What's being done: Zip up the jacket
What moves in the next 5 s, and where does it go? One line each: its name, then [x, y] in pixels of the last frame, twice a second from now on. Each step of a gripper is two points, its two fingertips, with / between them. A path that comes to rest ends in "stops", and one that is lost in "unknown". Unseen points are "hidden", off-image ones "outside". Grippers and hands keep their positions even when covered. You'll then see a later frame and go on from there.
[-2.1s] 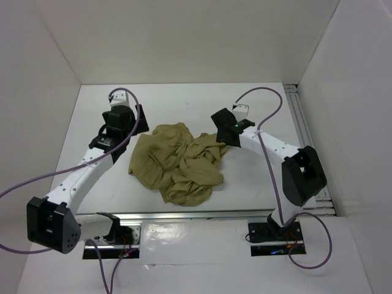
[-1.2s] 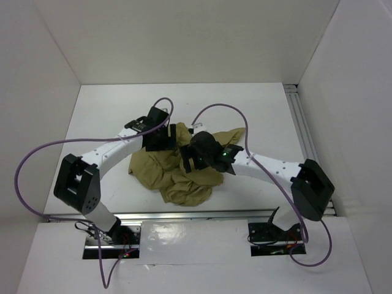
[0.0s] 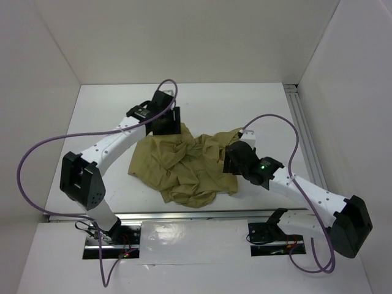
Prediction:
robot's left gripper: [165, 132]/[179, 131] [174, 149]/[187, 149] [174, 142]/[174, 142] [169, 131]/[169, 131] [165, 162]/[165, 162] [162, 153]/[167, 150] [164, 150]/[177, 147] [166, 152]/[166, 152] [162, 147]/[162, 147] [164, 143]/[164, 143] [174, 133]/[174, 133]
robot's right gripper: [225, 164]/[240, 165] [202, 148]/[217, 148] [210, 151]/[210, 151] [237, 131]/[237, 131] [197, 146]/[210, 145] [212, 153]/[212, 153] [228, 155]/[228, 155] [229, 162]/[236, 163] [217, 135]/[229, 135] [225, 143]/[225, 143] [216, 130]/[216, 130]

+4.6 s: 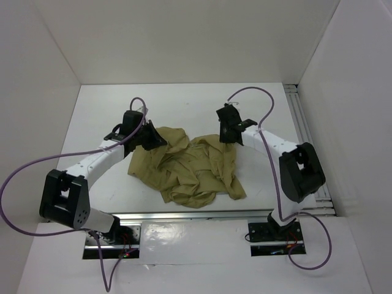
robot's left gripper: [166, 142]/[166, 142] [172, 137]/[172, 137] [163, 146]/[163, 146] [162, 146]/[162, 146] [161, 138]/[161, 138] [161, 136]/[161, 136] [162, 138]/[162, 138] [163, 138]/[163, 138] [165, 138]/[165, 138] [166, 138]/[166, 138] [168, 140]/[168, 140]
robot's right gripper: [225, 139]/[225, 139] [210, 143]/[212, 142] [200, 153]/[212, 150] [203, 155]/[205, 154] [211, 175]/[215, 175] [203, 162]/[212, 160] [201, 151]/[208, 150] [207, 148]/[207, 148] [204, 176]/[209, 174] [192, 166]/[200, 163] [199, 163]/[199, 163]

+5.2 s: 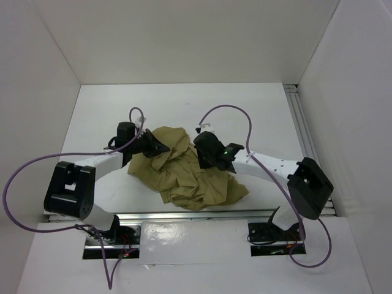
robot's left gripper: [169, 149]/[169, 149] [164, 156]/[173, 153] [169, 157]/[181, 156] [171, 156]/[171, 156] [170, 137]/[170, 137] [172, 147]/[172, 147] [176, 138]/[176, 138] [176, 139]/[176, 139] [176, 135]/[176, 135] stops
robot's right gripper: [202, 162]/[202, 162] [207, 166]/[207, 166] [207, 166]/[207, 166] [207, 165]/[207, 165] [204, 159]/[204, 159] [203, 158]/[203, 158] [193, 132]/[193, 132] [186, 134]/[186, 134] [186, 131]/[186, 131] [192, 137]/[192, 137] [178, 137]/[178, 137]

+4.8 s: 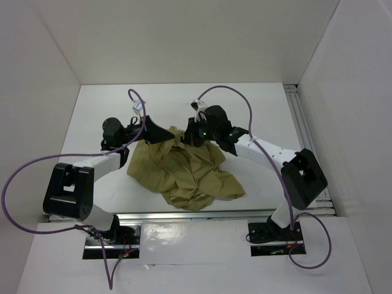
robot's left gripper: [174, 135]/[174, 135] [175, 136]/[175, 136] [175, 133]/[175, 133] [175, 133]/[175, 133] [175, 139]/[175, 139] [175, 153]/[175, 153] [175, 157]/[175, 157] [172, 154]/[176, 151] [173, 144]/[180, 143] [171, 153]/[185, 154] [169, 140]/[182, 141]
robot's right gripper: [180, 140]/[180, 140] [177, 134]/[177, 134] [181, 139]/[181, 139] [196, 136]/[196, 136] [197, 143]/[197, 143] [199, 161]/[199, 161] stops

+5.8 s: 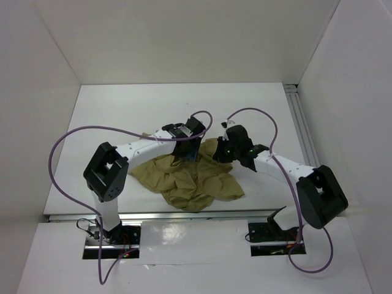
robot's left gripper: [180, 156]/[191, 159] [180, 157]/[186, 159] [180, 157]/[186, 159] [179, 155]/[185, 156] [179, 155]/[184, 156] [178, 156]/[184, 158] [180, 157]/[180, 157] [169, 141]/[169, 141] [171, 140]/[171, 140] [174, 142]/[174, 142] [175, 141]/[175, 141]
robot's right gripper: [214, 157]/[214, 157] [214, 157]/[214, 157] [213, 158]/[213, 158] [213, 158]/[213, 158] [212, 158]/[212, 158] [212, 159]/[212, 159] [212, 159]/[212, 159] [203, 161]/[203, 161] [196, 149]/[196, 149] [187, 137]/[187, 137] [186, 143]/[186, 143]

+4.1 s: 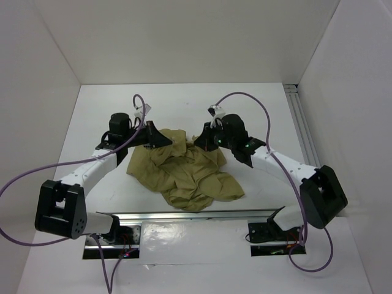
robot's right gripper: [194, 143]/[194, 143] [186, 138]/[186, 138] [186, 144]/[186, 144] [186, 140]/[186, 140] [184, 140]/[184, 140] [181, 143]/[181, 143] [180, 144]/[180, 144] [182, 142]/[182, 142] [181, 144]/[181, 144] [181, 145]/[181, 145] [184, 148]/[184, 148]

